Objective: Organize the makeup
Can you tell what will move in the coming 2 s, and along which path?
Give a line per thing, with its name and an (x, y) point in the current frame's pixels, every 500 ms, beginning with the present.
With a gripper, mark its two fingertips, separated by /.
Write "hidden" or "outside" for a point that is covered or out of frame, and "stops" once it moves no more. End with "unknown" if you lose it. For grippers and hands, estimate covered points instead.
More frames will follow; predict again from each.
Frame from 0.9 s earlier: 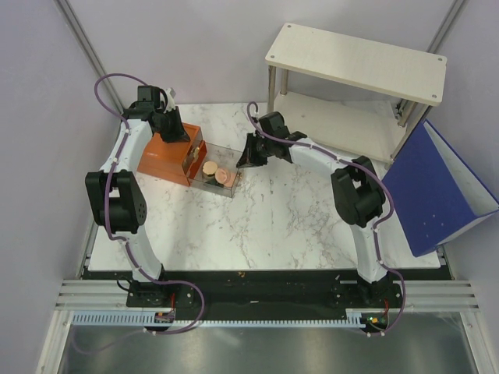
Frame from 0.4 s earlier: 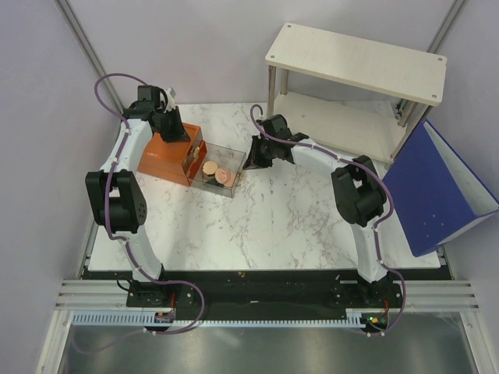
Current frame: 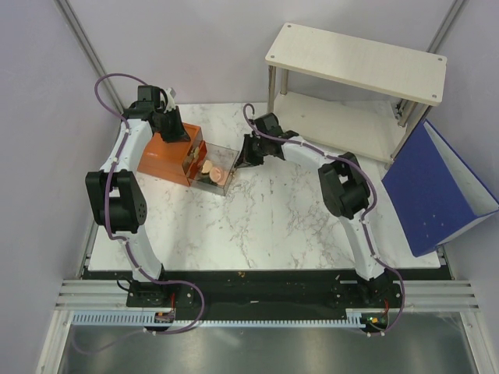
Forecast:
clear plastic drawer: (209, 168) (173, 156) stops
robot's left gripper: (190, 139)/(190, 139) (191, 139)/(191, 139) (190, 139)/(190, 139) (187, 137)/(205, 135) (223, 159)/(240, 164)
robot's right gripper: (235, 167)/(235, 167) (197, 162)/(197, 162) (201, 169)/(201, 169) (239, 146)/(254, 149) (283, 184)/(306, 185)

